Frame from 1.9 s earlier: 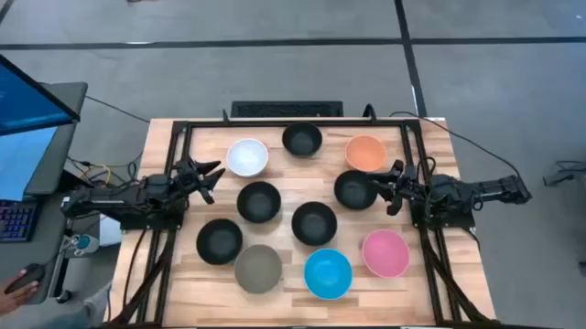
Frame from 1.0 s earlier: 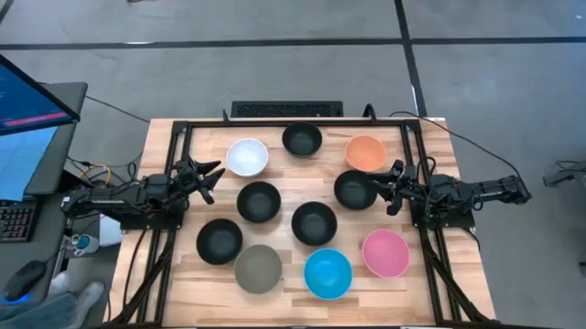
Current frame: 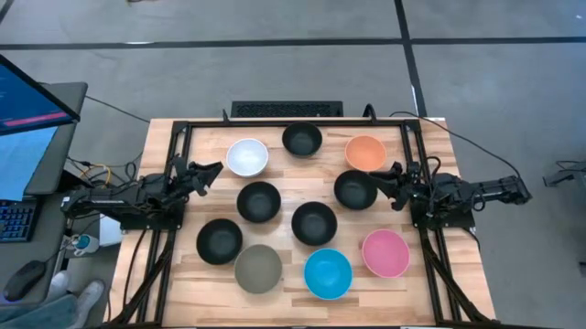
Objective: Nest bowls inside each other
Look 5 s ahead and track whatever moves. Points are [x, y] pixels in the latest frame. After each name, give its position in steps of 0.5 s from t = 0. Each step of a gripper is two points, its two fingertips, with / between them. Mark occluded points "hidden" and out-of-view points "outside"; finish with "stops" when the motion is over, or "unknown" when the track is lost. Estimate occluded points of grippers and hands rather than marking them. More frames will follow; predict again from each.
white bowl: [247, 157] [247, 157] [247, 157] [247, 157] [247, 157] [247, 157] [247, 157] [247, 157] [247, 158] [250, 159] [263, 157]
robot's left gripper: [222, 163]/[223, 165] [212, 152]/[214, 153] [220, 169]/[224, 172] [226, 167]/[232, 171] [235, 139]/[241, 143] [238, 139]/[243, 144] [236, 139]/[242, 144] [239, 139]/[244, 145] [236, 147]/[240, 153] [241, 152]/[241, 152] [253, 139]/[253, 139]
robot's right gripper: [369, 177]/[369, 172] [372, 167]/[372, 165] [378, 157]/[379, 156] [398, 143]/[402, 144] [398, 143]/[403, 144] [399, 141]/[404, 143] [400, 139]/[404, 141] [400, 139]/[404, 141] [398, 140]/[403, 142] [398, 140]/[403, 142] [397, 147]/[402, 150]

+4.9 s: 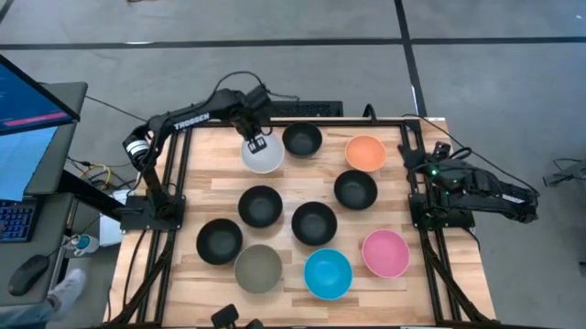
white bowl: [263, 153] [264, 177] [266, 201] [266, 211] stops
robot's left gripper: [255, 135]/[255, 135] [257, 171]/[257, 171] [257, 192]/[257, 192] [262, 188]/[263, 192] [261, 184]/[263, 196] [280, 125]/[280, 140] [296, 150]/[294, 161] [299, 145]/[296, 153] [301, 151]/[298, 159] [300, 152]/[298, 160] [296, 153]/[296, 153]
robot's right gripper: [397, 146]/[403, 148] [397, 148]/[402, 150] [394, 151]/[400, 152] [393, 152]/[398, 154] [393, 154]/[399, 155] [393, 154]/[400, 155] [393, 154]/[399, 155] [392, 155]/[398, 157] stops

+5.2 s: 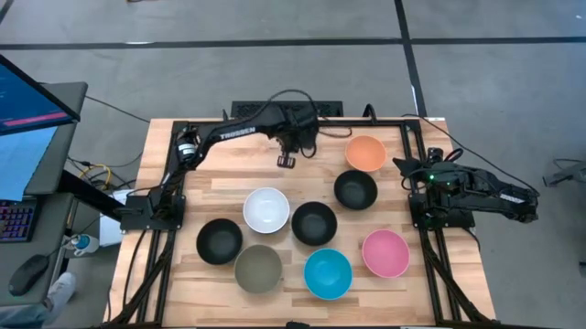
black bowl: [298, 128] [288, 145] [278, 161] [272, 189] [270, 209] [271, 209] [268, 202] stops
robot's left gripper: [295, 146]/[295, 146] [291, 163]/[291, 163] [292, 182]/[292, 182] [276, 215]/[276, 215] [277, 232]/[277, 232] [284, 229]/[284, 229] [276, 222]/[278, 224] [273, 211]/[278, 218] [239, 236]/[243, 241] [203, 226]/[208, 229] [206, 227]/[211, 230]
robot's right gripper: [392, 159]/[399, 161] [392, 159]/[399, 161] [389, 164]/[395, 164] [387, 166]/[393, 166] [387, 168]/[392, 168] [385, 172]/[391, 171] stops

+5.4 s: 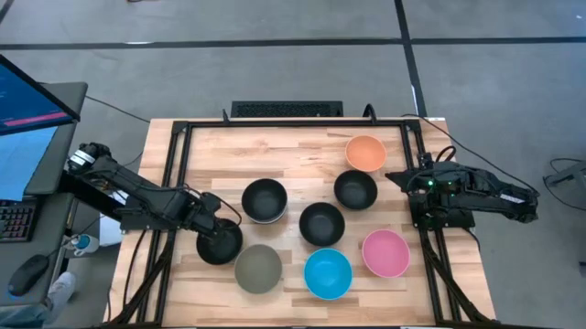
white bowl: [265, 203] [265, 203] [265, 203] [265, 203] [265, 203] [265, 203] [265, 203] [265, 203] [288, 190] stops
black bowl: [265, 200] [265, 200] [265, 200] [265, 200] [265, 200] [265, 200] [265, 200] [265, 200] [290, 186] stops
black bowl: [220, 241] [219, 241] [219, 240] [219, 240] [219, 240] [219, 240] [221, 242] [225, 228] [248, 196] [256, 191] [254, 189]
robot's left gripper: [209, 224]/[213, 227] [213, 229]/[216, 232] [216, 233]/[216, 233] [200, 219]/[205, 223] [201, 219]/[209, 226] [209, 219]/[214, 224] [208, 227]/[209, 227] [207, 214]/[207, 214] [242, 176]/[242, 176] [246, 177]/[246, 177] [235, 177]/[235, 177]

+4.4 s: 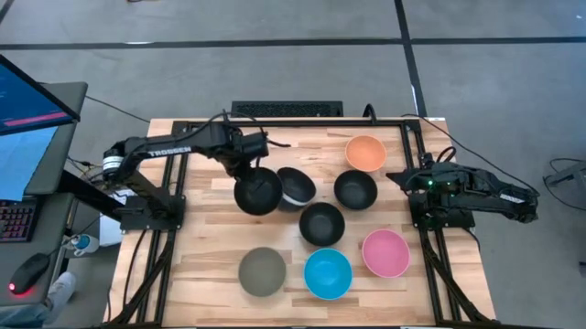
white bowl: [294, 189] [293, 192] [290, 188] [285, 188] [280, 195] [279, 206] [278, 210] stops
black bowl: [296, 186] [294, 188] [290, 184] [286, 184] [282, 187] hidden hidden hidden hidden hidden hidden
black bowl: [258, 191] [249, 192] [275, 176] [288, 171] [282, 187] [279, 204] stops
robot's left gripper: [246, 177]/[246, 177] [237, 178]/[237, 178] [260, 161]/[260, 161] [272, 158]/[273, 158] [266, 175]/[266, 175] [266, 192]/[266, 192] [264, 194]/[265, 195] [259, 187]/[266, 193] [261, 187]/[261, 188] [260, 191]/[260, 191] [268, 188]/[268, 188]

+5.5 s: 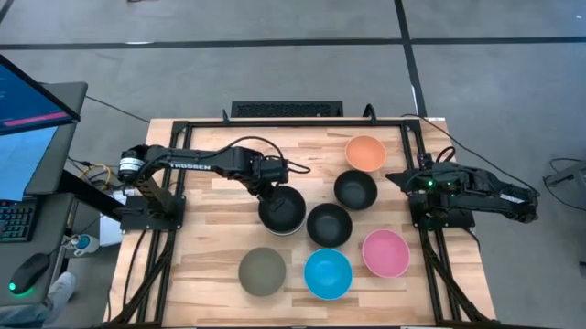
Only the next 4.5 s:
olive-grey bowl: [262, 271] [262, 271] [262, 271] [262, 271] [262, 271] [262, 271] [263, 274] [266, 268] [268, 249] [276, 219]
robot's left gripper: [266, 190]/[269, 194] [259, 174]/[267, 183] [244, 235]/[252, 245] [241, 246]/[248, 254] [242, 248]/[249, 256] [249, 255]/[256, 263] [250, 257]/[252, 259] [258, 249]/[258, 250] [255, 228]/[255, 228] [266, 200]/[266, 200]
robot's right gripper: [385, 175]/[390, 174] [385, 175]/[390, 174] [385, 175]/[390, 174] [385, 175]/[390, 174] [385, 175]/[390, 174] [385, 175]/[390, 174] [385, 175]/[390, 174] [382, 181]/[385, 180] [375, 207]/[377, 206] [378, 214]/[378, 210]

